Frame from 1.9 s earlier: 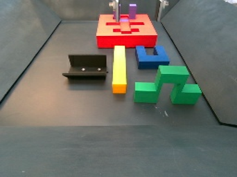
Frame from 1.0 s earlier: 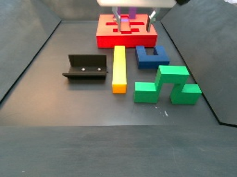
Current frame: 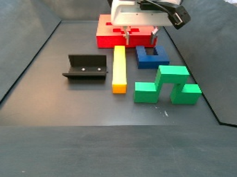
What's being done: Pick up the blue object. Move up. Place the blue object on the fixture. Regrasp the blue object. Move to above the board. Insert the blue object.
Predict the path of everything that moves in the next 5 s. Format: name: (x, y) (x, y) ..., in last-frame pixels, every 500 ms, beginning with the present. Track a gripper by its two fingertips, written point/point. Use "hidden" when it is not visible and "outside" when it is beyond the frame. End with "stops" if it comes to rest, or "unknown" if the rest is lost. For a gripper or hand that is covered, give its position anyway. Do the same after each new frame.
blue U-shaped block: (152, 58) (152, 58) (152, 57) (153, 57) (154, 57) (154, 56) (155, 55) (156, 54) (157, 44) (149, 41) (137, 37)
gripper: (127, 43)/(149, 43) (129, 45)/(151, 45) (130, 49)/(151, 48) (130, 51)/(152, 51) (136, 52)/(146, 51) (136, 51)/(146, 50) (135, 51)/(145, 50) (137, 50)/(146, 50) (138, 37)/(148, 37) (127, 35)/(138, 35) (116, 29)/(127, 30)

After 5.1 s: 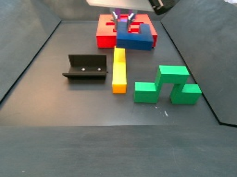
blue U-shaped block: (134, 37) (122, 36) (110, 36) (101, 38) (94, 40) (91, 45) (88, 52) (84, 58) (86, 58) stops
gripper: (114, 28)/(126, 30) (104, 28)/(115, 29) (94, 25)/(105, 26) (85, 18)/(97, 19) (78, 25)/(90, 26) (74, 31)/(86, 32) (69, 38)/(82, 39) (66, 45)/(78, 46) (66, 46)/(78, 46) (65, 45)/(86, 46) (58, 39)/(86, 41)

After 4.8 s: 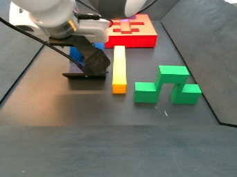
gripper: (62, 45)/(88, 46) (55, 31)/(83, 33) (53, 29)/(81, 30) (51, 28)/(79, 27) (48, 28)/(77, 28) (54, 37)/(83, 36) (57, 42)/(86, 41) (60, 49)/(88, 49) (60, 50)/(87, 49) (61, 52)/(88, 50) (69, 51)/(81, 51)

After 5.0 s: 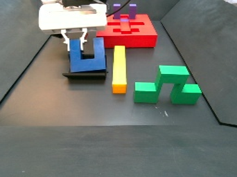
blue U-shaped block: (87, 56) (87, 56) (87, 55) (84, 35) hidden hidden hidden hidden hidden hidden (120, 1)
gripper: (69, 51)/(81, 51) (69, 51)/(81, 51) (70, 52)/(82, 51) (62, 25)/(76, 25) outside outside outside outside outside outside outside

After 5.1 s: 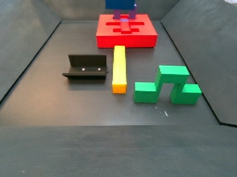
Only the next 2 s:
blue U-shaped block: (120, 1) (120, 9) (124, 13) (126, 16) (127, 18)
gripper: outside (104, 1)/(115, 2) (109, 6)/(119, 6) (109, 8)/(119, 8) (112, 11)/(122, 12)

